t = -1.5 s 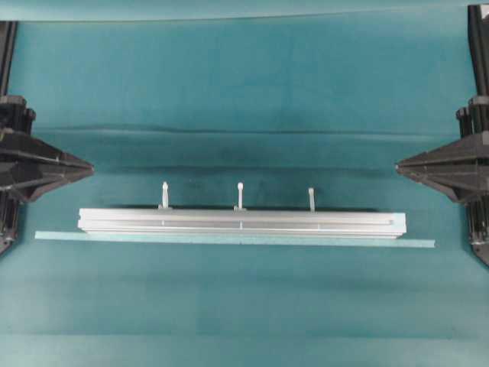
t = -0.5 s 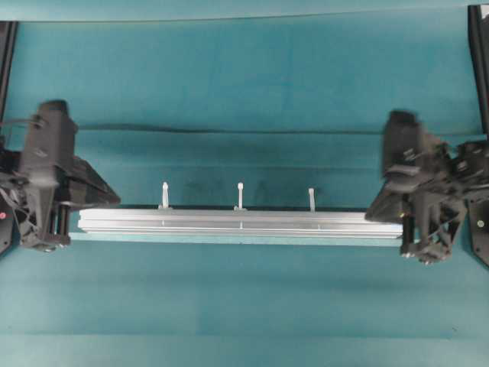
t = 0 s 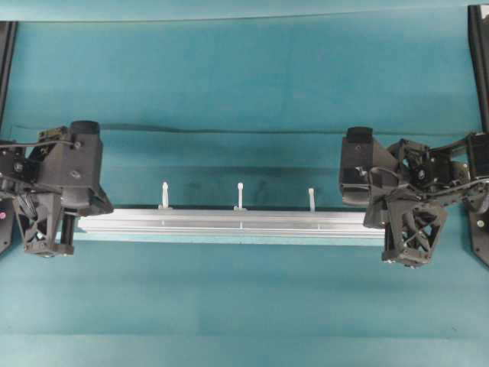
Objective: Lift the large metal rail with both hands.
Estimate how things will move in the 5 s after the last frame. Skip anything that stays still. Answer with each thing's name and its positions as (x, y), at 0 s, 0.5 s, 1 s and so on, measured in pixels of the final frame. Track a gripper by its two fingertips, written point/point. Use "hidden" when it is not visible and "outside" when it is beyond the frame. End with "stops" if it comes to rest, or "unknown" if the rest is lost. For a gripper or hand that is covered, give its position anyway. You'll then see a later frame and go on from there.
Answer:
large metal rail: (242, 223) (242, 223) (242, 223) (242, 223) (242, 223) (242, 223) (241, 224) (241, 225) (244, 221) (250, 210) (259, 200)
left gripper: (113, 212)/(113, 208) (124, 224)/(124, 203) (134, 236)/(134, 197) (142, 243)/(142, 196) (144, 242)/(144, 198) (144, 242)/(144, 200) (143, 237)/(143, 208) (143, 234)/(143, 214) (143, 231)/(143, 209) (139, 222)/(139, 197) (135, 212)/(136, 185)
right gripper: (364, 225)/(364, 221) (360, 234)/(360, 213) (355, 244)/(355, 205) (349, 251)/(349, 202) (341, 253)/(341, 204) (338, 252)/(338, 205) (335, 243)/(335, 213) (334, 239)/(334, 218) (343, 235)/(343, 212) (359, 226)/(359, 200) (377, 218)/(377, 190)

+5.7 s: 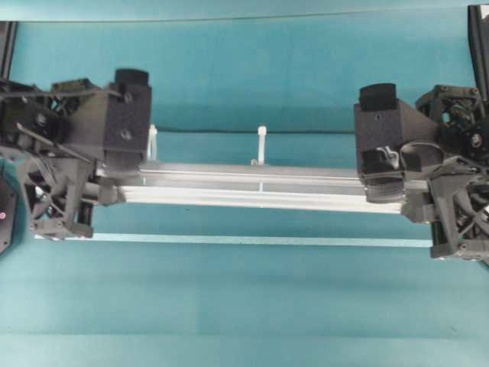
large metal rail: (262, 187) (267, 180) (264, 178) (263, 175) (268, 172) (266, 182) (256, 200) (248, 210) (242, 219) (241, 222) (240, 223)
left gripper: (124, 196)/(127, 167) (116, 185)/(120, 155) (113, 183)/(117, 152) (112, 181)/(115, 149) (116, 180)/(119, 148) (124, 192)/(127, 161) (137, 211)/(139, 185) (143, 219)/(145, 196) (147, 228)/(148, 206) (148, 232)/(149, 210) (150, 234)/(150, 212)
right gripper: (402, 210)/(403, 177) (414, 209)/(416, 174) (414, 209)/(416, 172) (413, 207)/(415, 169) (411, 201)/(412, 164) (397, 206)/(398, 172) (368, 219)/(368, 190) (345, 227)/(345, 202) (334, 234)/(334, 211) (330, 237)/(330, 215) (328, 237)/(328, 216)

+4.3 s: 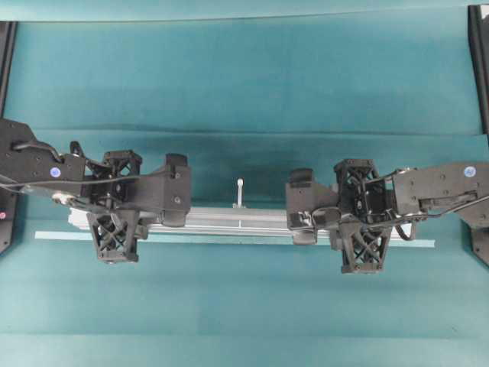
left gripper: (147, 232)/(148, 209) (149, 233)/(149, 212) (150, 235)/(151, 214) (152, 235)/(152, 215) (153, 235)/(153, 214) (153, 236)/(153, 215) (154, 237)/(153, 211) (155, 240)/(154, 195) (147, 231)/(147, 185) (129, 223)/(132, 176) (105, 213)/(112, 164)
right gripper: (331, 237)/(331, 214) (329, 237)/(329, 215) (327, 238)/(327, 216) (326, 237)/(326, 217) (326, 236)/(326, 216) (325, 236)/(325, 216) (325, 239)/(325, 212) (321, 247)/(322, 199) (321, 233)/(324, 185) (337, 214)/(341, 164) (360, 206)/(361, 154)

